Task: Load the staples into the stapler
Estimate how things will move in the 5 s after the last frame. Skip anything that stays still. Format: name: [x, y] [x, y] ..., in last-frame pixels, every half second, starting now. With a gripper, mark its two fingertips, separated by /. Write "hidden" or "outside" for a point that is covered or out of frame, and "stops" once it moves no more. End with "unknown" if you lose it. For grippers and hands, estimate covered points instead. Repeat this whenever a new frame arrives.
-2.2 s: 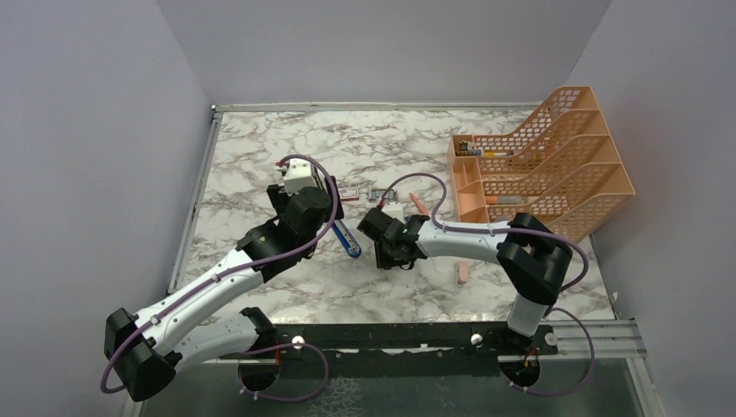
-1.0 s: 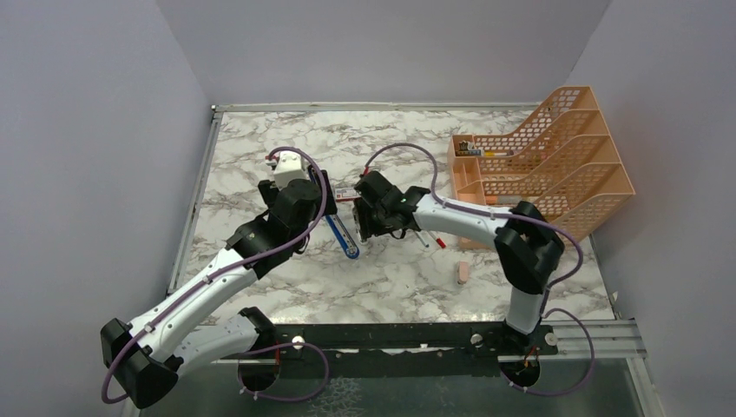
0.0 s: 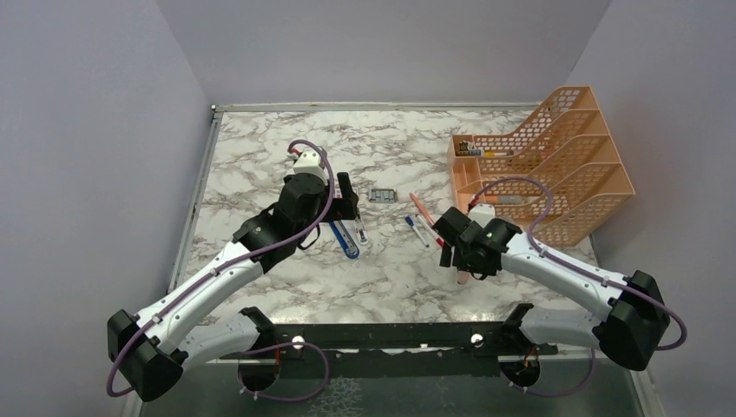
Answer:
small pink stapler: [463, 273] hidden hidden [453, 274] [409, 267] [396, 269] [395, 271] [396, 274] [398, 282] stops
robot's left gripper: [322, 197]/[356, 196] [331, 195]/[364, 194] [333, 193]/[366, 191] [338, 196]/[370, 194] [353, 245]/[374, 240] [377, 269]/[386, 266] [386, 272]/[390, 272] [388, 277]/[390, 276] [391, 283]/[392, 283] [391, 282]/[392, 282] [396, 275]/[396, 275]
robot's right gripper: [450, 261]/[479, 267] [454, 276]/[471, 279] [455, 273]/[465, 275] [451, 273]/[458, 274] [406, 267]/[411, 268] [395, 268]/[399, 269] [394, 268]/[399, 269] [394, 271]/[398, 273] [393, 280]/[402, 282] [394, 284]/[402, 286] [401, 275]/[407, 276]

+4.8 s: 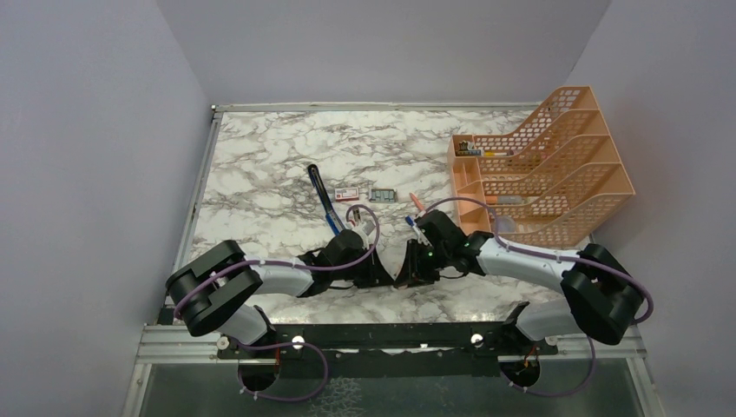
small pink stapler: [399, 283] [400, 277] [400, 271] [401, 269] [401, 268] hidden hidden hidden hidden hidden hidden
robot's left gripper: [392, 281]/[393, 281] [394, 273]/[394, 273] [390, 276]/[390, 276] [388, 278]/[388, 278] [386, 279]/[387, 279] [381, 265]/[398, 272] [396, 258]/[414, 270] [403, 266]/[410, 271] [388, 265]/[395, 267] [348, 270]/[355, 270] [304, 256]/[311, 254]
robot's right gripper: [397, 282]/[403, 283] [402, 272]/[408, 273] [400, 268]/[406, 268] [397, 250]/[405, 249] [395, 251]/[410, 250] [420, 233]/[437, 237] [434, 239]/[450, 246] [434, 240]/[449, 248] stops

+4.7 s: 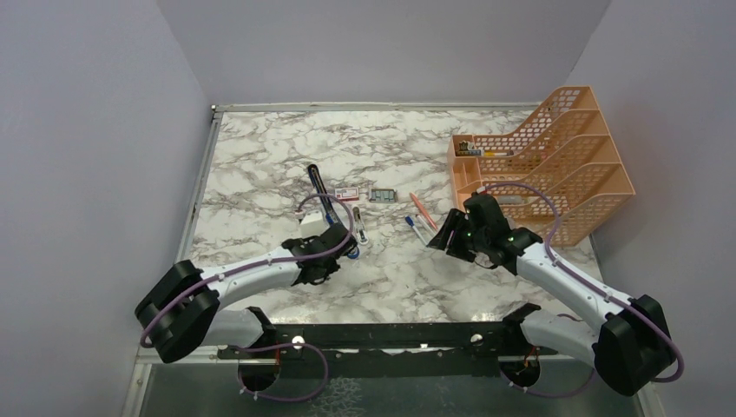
robot's left gripper: [322, 264]/[329, 263] [303, 251]/[310, 249] [305, 248]/[320, 242] [296, 242]/[324, 230] [289, 217]/[320, 207] [286, 187]/[321, 184] [290, 185]/[324, 184] stops
robot's right gripper: [431, 243]/[446, 250] [430, 244]/[445, 251] [430, 245]/[445, 251] [431, 242]/[445, 248] [432, 231]/[448, 236] [419, 211]/[436, 215] [393, 191]/[401, 191] [379, 187]/[385, 187] [383, 190]/[388, 189] stops

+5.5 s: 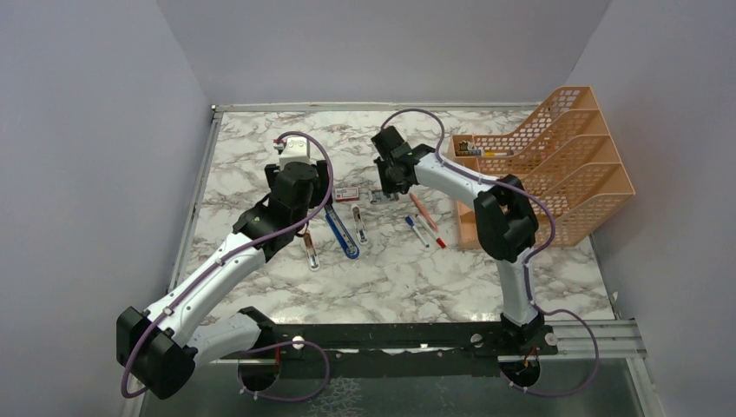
robot's left gripper: [292, 184]/[323, 181] [292, 185]/[323, 183] [291, 185]/[322, 182] [292, 186]/[323, 183] [292, 186]/[323, 184] [292, 186]/[322, 183] [278, 186]/[309, 179] [255, 192]/[286, 179] stops
robot's right gripper: [386, 193]/[388, 192] [391, 237]/[393, 236] [390, 250]/[397, 248] [389, 251]/[396, 249] [389, 249]/[393, 248] [384, 240]/[388, 239] [352, 225]/[356, 224] [340, 227]/[344, 226] stops

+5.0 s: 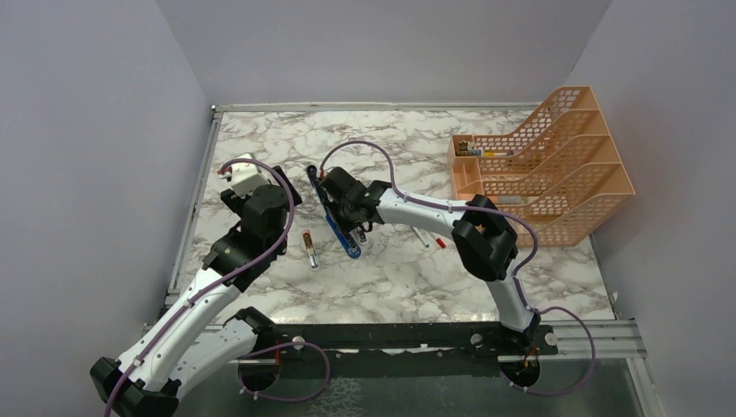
robot's left gripper: [253, 193]/[283, 179] [253, 193]/[283, 179] [253, 193]/[283, 179] [258, 191]/[291, 178] [293, 180]/[330, 179] [290, 179]/[327, 177] [290, 185]/[326, 183] stops
robot's right gripper: [339, 229]/[343, 227] [340, 230]/[344, 228] [343, 229]/[348, 226] [392, 216]/[393, 215] [398, 225]/[415, 222] [384, 189]/[393, 187] [388, 174]/[395, 172] [391, 188]/[396, 186] [394, 202]/[401, 200] [378, 195]/[384, 192] [376, 197]/[383, 194]

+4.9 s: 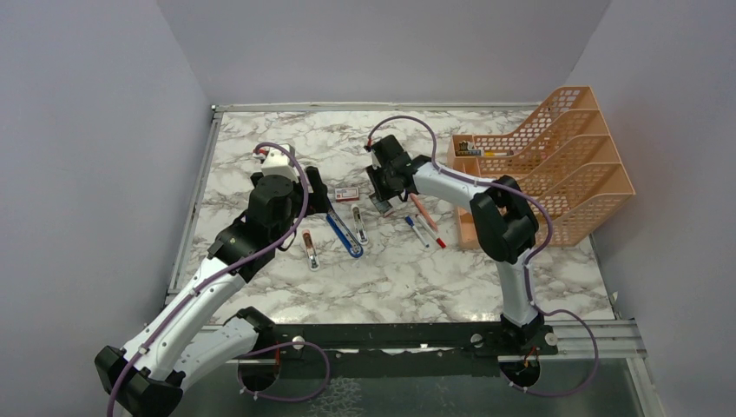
robot's right gripper: [377, 197]/[383, 195] [374, 197]/[380, 194] [375, 198]/[378, 196] [375, 191]/[378, 190] [384, 248]/[387, 245] [386, 255]/[393, 250] [387, 249]/[396, 246] [387, 254]/[396, 250] [391, 255]/[400, 251] [403, 259]/[410, 256] [402, 257]/[411, 253]

